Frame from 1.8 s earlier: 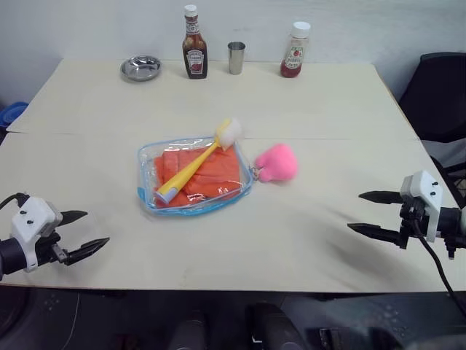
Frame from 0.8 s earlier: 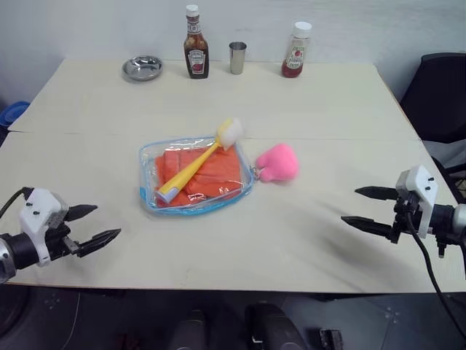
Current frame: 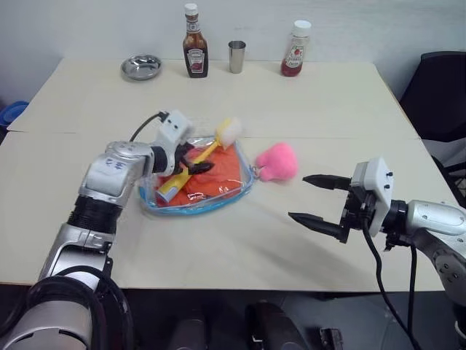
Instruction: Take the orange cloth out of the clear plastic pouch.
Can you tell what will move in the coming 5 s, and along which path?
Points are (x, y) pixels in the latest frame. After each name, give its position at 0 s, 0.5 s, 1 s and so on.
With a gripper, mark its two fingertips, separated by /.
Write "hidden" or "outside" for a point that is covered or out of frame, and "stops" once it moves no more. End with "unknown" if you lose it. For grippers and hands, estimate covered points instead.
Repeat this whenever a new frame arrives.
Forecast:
yellow sponge brush: (199, 160) (198, 158) (141, 125) (47, 185) (53, 189) stops
clear plastic pouch with blue trim: (195, 176) (195, 176) (195, 176) (195, 176) (195, 176) (195, 176) (196, 174) (197, 178) (198, 184) (200, 187) (200, 187)
orange cloth: (197, 176) (197, 176) (197, 176) (197, 176) (197, 176) (197, 176) (198, 173) (199, 178) (200, 184) (202, 187) (202, 187)
pink plush keychain: (277, 163) (277, 163) (277, 163) (277, 163) (277, 163) (277, 163) (278, 163) (277, 169) (277, 178) (277, 184) (280, 190)
left gripper: (194, 147)/(214, 165) (194, 157)/(205, 168) (145, 133)/(143, 138) (52, 190)/(58, 190) (53, 147)/(84, 164) (148, 183)/(159, 210) (172, 199)/(174, 213) (174, 202)/(175, 216) (176, 206)/(176, 224) (183, 187)/(186, 210) (188, 170)/(194, 192)
right gripper: (302, 179)/(288, 213) (300, 179)/(285, 213) (288, 173)/(276, 209) (264, 177)/(258, 214) (275, 183)/(268, 219) (287, 186)/(278, 221) (293, 185)/(282, 221) (299, 183)/(284, 215) (304, 181)/(286, 207) (299, 176)/(279, 194) (295, 183)/(285, 193)

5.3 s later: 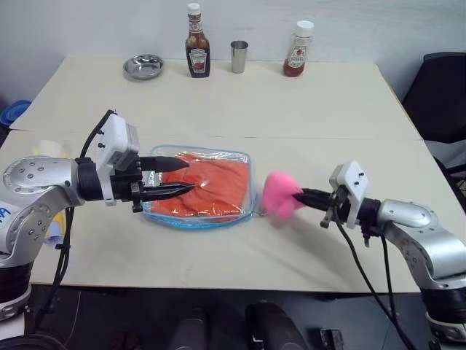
clear plastic pouch with blue trim: (200, 187) (202, 189) (201, 191) (200, 190) (199, 189) (198, 189) (197, 187) (199, 186) (201, 184) (210, 186) (222, 189)
orange cloth: (202, 187) (206, 191) (205, 192) (203, 191) (202, 190) (201, 190) (199, 190) (201, 187) (203, 184) (213, 186) (225, 189)
pink plush keychain: (282, 195) (267, 235) (256, 245) (246, 247) (237, 249) (238, 249) (236, 252) (225, 244) (212, 235) (192, 229) (170, 225)
left gripper: (189, 165)/(196, 186) (203, 168)/(208, 190) (210, 186)/(213, 207) (217, 205)/(218, 227) (222, 223)/(222, 244) (224, 236)/(224, 254) (221, 244)/(223, 253) (210, 241)/(212, 249) (196, 236)/(198, 244) (173, 231)/(177, 239) (147, 223)/(154, 233)
right gripper: (295, 190)/(292, 195) (285, 230)/(281, 237) (270, 236)/(271, 253) (257, 234)/(262, 264) (251, 225)/(259, 265) (273, 186)/(275, 223) (230, 198)/(239, 228) (236, 203)/(243, 220) (246, 203)/(249, 209) (261, 201)/(265, 208) (277, 199)/(281, 213)

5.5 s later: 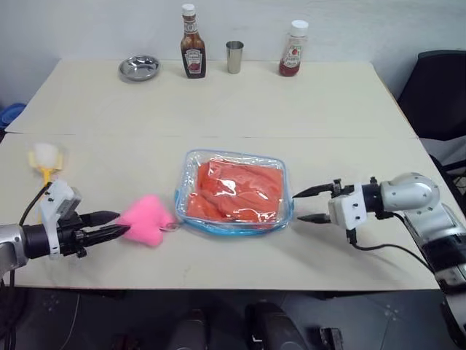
clear plastic pouch with blue trim: (234, 192) (241, 192) (239, 192) (245, 190) (257, 187) (259, 185) (260, 183) (263, 182) (260, 179) (250, 181) (244, 184)
orange cloth: (237, 192) (243, 192) (240, 192) (244, 190) (254, 187) (256, 185) (258, 183) (263, 187) (282, 231) (327, 229) (361, 199)
pink plush keychain: (147, 220) (152, 219) (147, 224) (153, 224) (187, 226) (197, 227) (202, 227) (213, 225) (211, 225) (195, 243) (184, 260)
left gripper: (120, 214)/(131, 227) (144, 146)/(155, 168) (200, 205)/(196, 229) (214, 211)/(213, 219) (235, 206)/(237, 210) (241, 200)/(244, 205) (245, 196)/(248, 201) (251, 181)/(254, 185) (239, 179)/(240, 182) (226, 199)/(227, 202) (224, 214)/(225, 217)
right gripper: (292, 197)/(297, 217) (297, 191)/(294, 233) (293, 209)/(288, 249) (298, 210)/(290, 249) (284, 206)/(278, 232) (271, 193)/(264, 214) (264, 192)/(261, 207) (261, 202)/(262, 208) (290, 243)/(293, 246) (345, 236)/(348, 240) (380, 204)/(383, 209)

